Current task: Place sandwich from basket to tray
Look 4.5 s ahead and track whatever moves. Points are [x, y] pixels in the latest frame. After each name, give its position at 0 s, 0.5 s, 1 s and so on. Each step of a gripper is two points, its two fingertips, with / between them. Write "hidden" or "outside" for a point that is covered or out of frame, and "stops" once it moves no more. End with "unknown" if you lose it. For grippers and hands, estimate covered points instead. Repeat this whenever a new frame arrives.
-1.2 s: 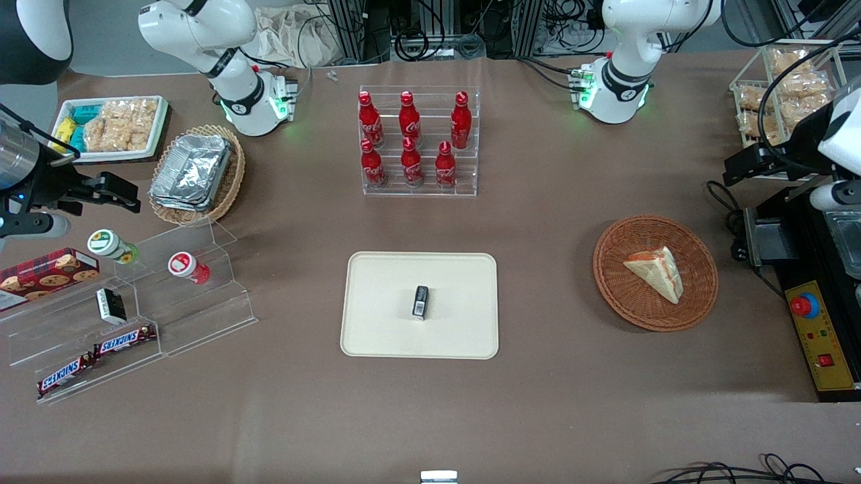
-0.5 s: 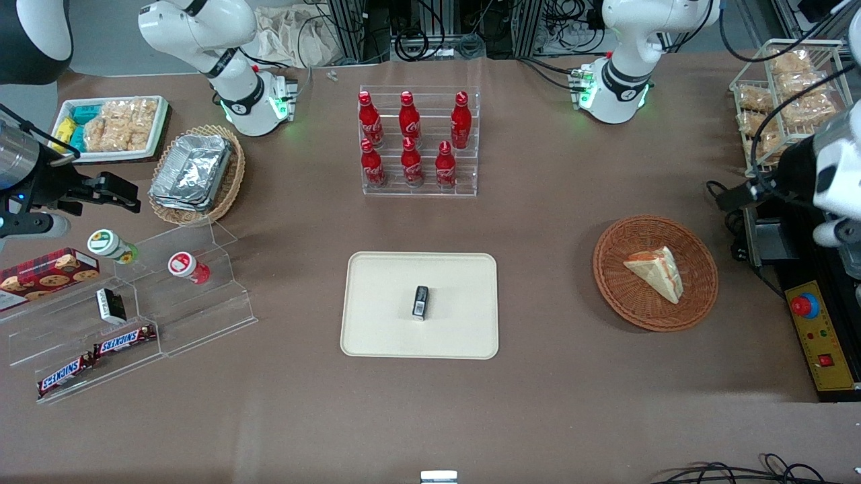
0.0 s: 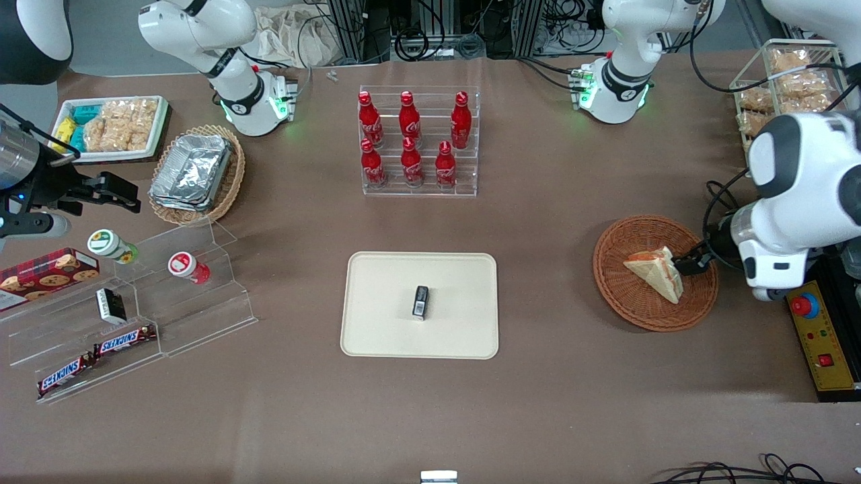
wrapped triangular sandwich: [657, 273] [657, 273] [660, 274] [655, 263] [599, 260] [500, 281] [491, 292] [482, 303] stops
gripper: [680, 269]/[708, 238] [655, 274]/[677, 247] [647, 280]/[664, 258] [675, 262]/[684, 251] [582, 239]/[591, 238] [498, 264]/[506, 264] [480, 299]/[488, 299] [469, 304]/[491, 305] [514, 303]/[557, 297] [614, 240]/[664, 237]

